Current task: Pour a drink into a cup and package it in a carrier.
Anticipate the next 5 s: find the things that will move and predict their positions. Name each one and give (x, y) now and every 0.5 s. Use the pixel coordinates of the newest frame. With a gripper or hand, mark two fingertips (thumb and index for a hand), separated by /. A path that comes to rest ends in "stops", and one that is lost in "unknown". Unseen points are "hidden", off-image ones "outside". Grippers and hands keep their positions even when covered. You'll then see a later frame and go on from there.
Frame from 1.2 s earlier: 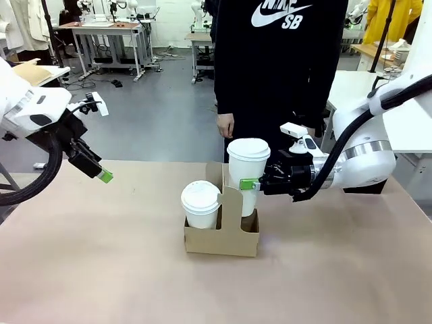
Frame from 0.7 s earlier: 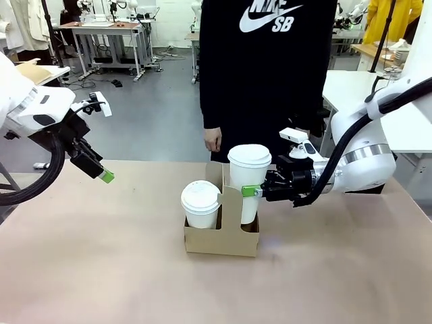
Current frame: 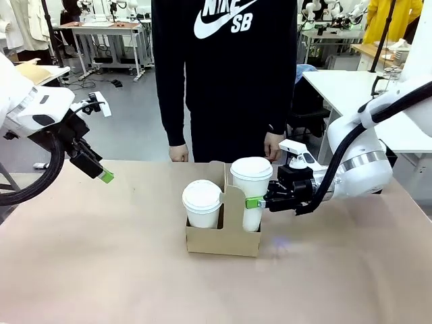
white lidded paper cup: (251, 196) (251, 206) (252, 214) stops
hand on the left: (186, 161)/(182, 165) (186, 162)/(182, 167) (195, 161)/(191, 166) (206, 160)/(202, 165) (211, 160)/(207, 164) (214, 160)/(209, 163) (215, 160)/(210, 164) (214, 159)/(209, 163) (225, 152)/(218, 155) (238, 159)/(224, 165) (235, 172)/(226, 181)
hand on the right: (267, 156)/(271, 161) (265, 159)/(269, 163) (274, 160)/(279, 164) (285, 160)/(288, 164) (286, 160)/(288, 164) (286, 159)/(287, 163) (286, 158)/(287, 162) (286, 158)/(287, 161) (287, 157)/(287, 161) (288, 153)/(287, 158) (286, 147)/(284, 153)
robot's right gripper: (233, 192)/(244, 203) (233, 207)/(245, 219) (235, 207)/(251, 224) (243, 203)/(259, 222) (261, 189)/(275, 208) (321, 169)/(325, 179) (370, 171)/(364, 180) stops

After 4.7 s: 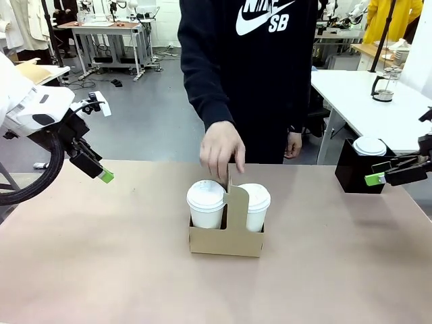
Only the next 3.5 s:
white lidded paper cup: (252, 216) (253, 202) (262, 152) (301, 119) (337, 99) (369, 90) (387, 89) (389, 89)
white lidded paper cup: (207, 211) (212, 197) (233, 151) (291, 123) (342, 103) (391, 89) (407, 89) (408, 90)
brown cardboard cup carrier: (226, 218) (229, 204) (243, 157) (293, 124) (336, 102) (378, 88) (395, 88) (398, 89)
hand on the left: (242, 171)/(223, 181) (237, 164)/(231, 172) (256, 120)/(247, 124) (304, 93)/(298, 97) (348, 73)/(345, 78) (393, 63)/(397, 67) (411, 65)/(420, 66) (398, 70)/(401, 77)
hand on the right: (288, 151)/(287, 157) (284, 143)/(283, 148) (278, 128)/(279, 133) (276, 118)/(274, 122) (277, 110)/(274, 115) outside outside outside

